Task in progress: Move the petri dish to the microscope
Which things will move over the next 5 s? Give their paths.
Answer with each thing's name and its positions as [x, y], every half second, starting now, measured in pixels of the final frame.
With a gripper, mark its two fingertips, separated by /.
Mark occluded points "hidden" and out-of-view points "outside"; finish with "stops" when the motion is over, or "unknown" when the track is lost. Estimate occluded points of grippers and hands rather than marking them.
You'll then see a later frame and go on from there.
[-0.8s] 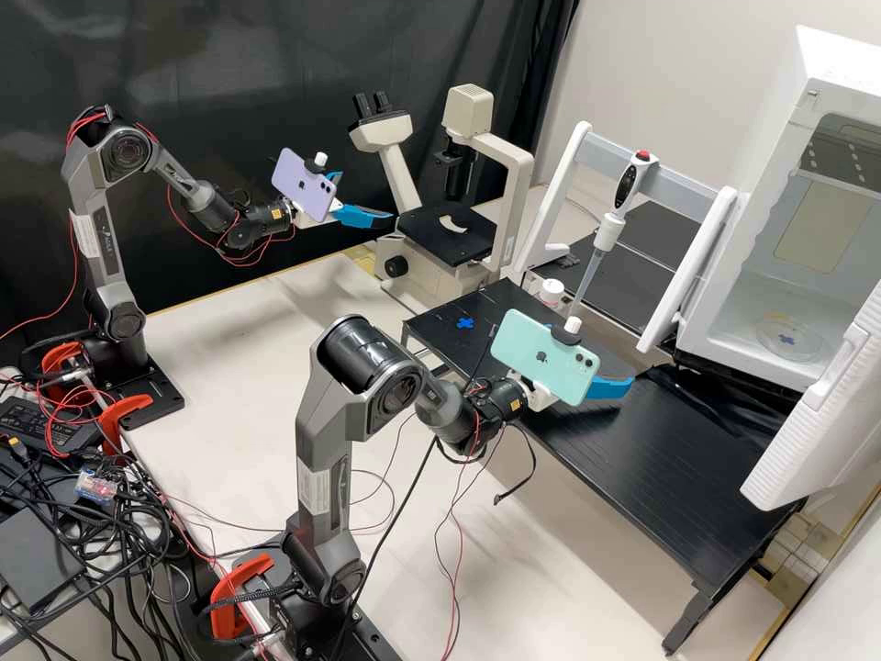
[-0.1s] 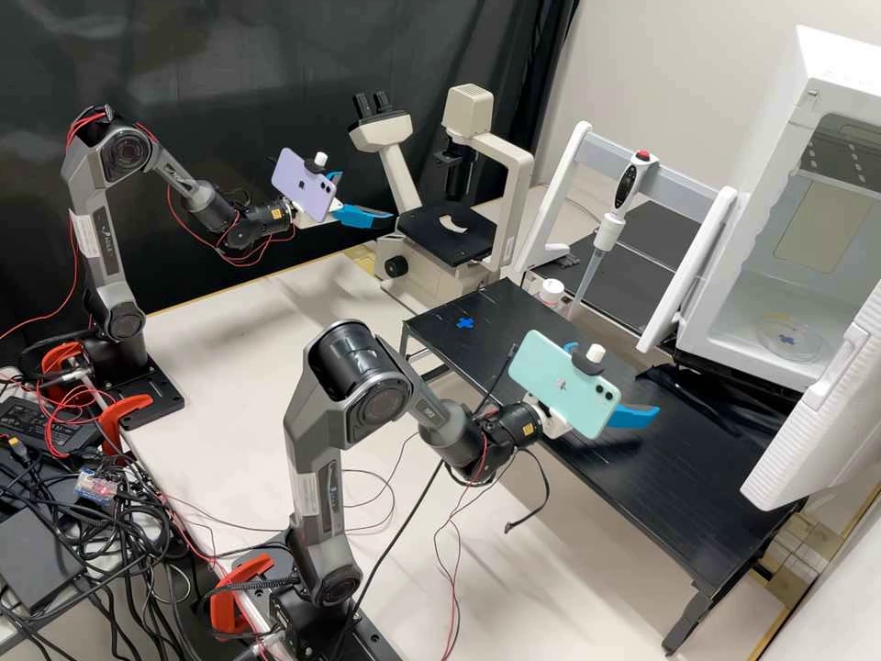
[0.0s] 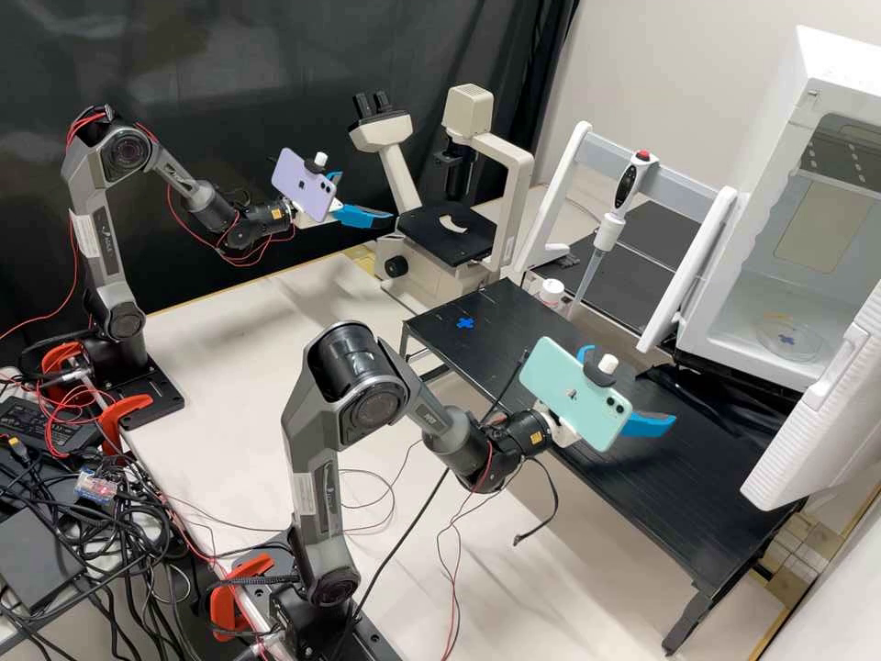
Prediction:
clear petri dish: [790, 337] [790, 337] [790, 337] [790, 337] [790, 337] [790, 337] [792, 337] [796, 338] [790, 344] [781, 350] [706, 332]
robot's right gripper: [670, 425]/[593, 354] [752, 424]/[672, 343] [813, 399]/[731, 320] [841, 382]/[757, 313] [852, 373]/[764, 312] [840, 373]/[759, 313] [827, 357]/[775, 322] [829, 360]/[777, 325] [836, 372]/[785, 335] [827, 376]/[775, 337] [790, 376]/[738, 334]

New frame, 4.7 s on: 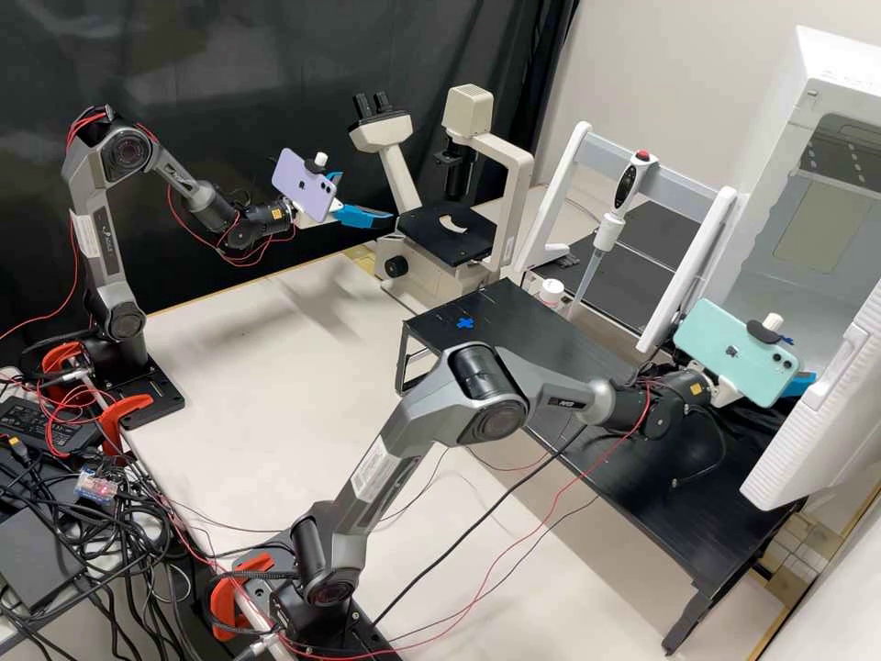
clear petri dish: [778, 353] [659, 318] [539, 283] [457, 250] [444, 231] [451, 229] [453, 225] [453, 221] [448, 227] [455, 226] [457, 225]
robot's right gripper: [814, 377]/[761, 337] [761, 367]/[708, 325] [587, 309]/[533, 285] [484, 251]/[430, 241] [474, 230]/[425, 222] [479, 231]/[433, 222] [481, 236]/[438, 223] [478, 231]/[436, 216] [467, 247]/[425, 233] [478, 247]/[437, 232] [492, 258]/[423, 233]

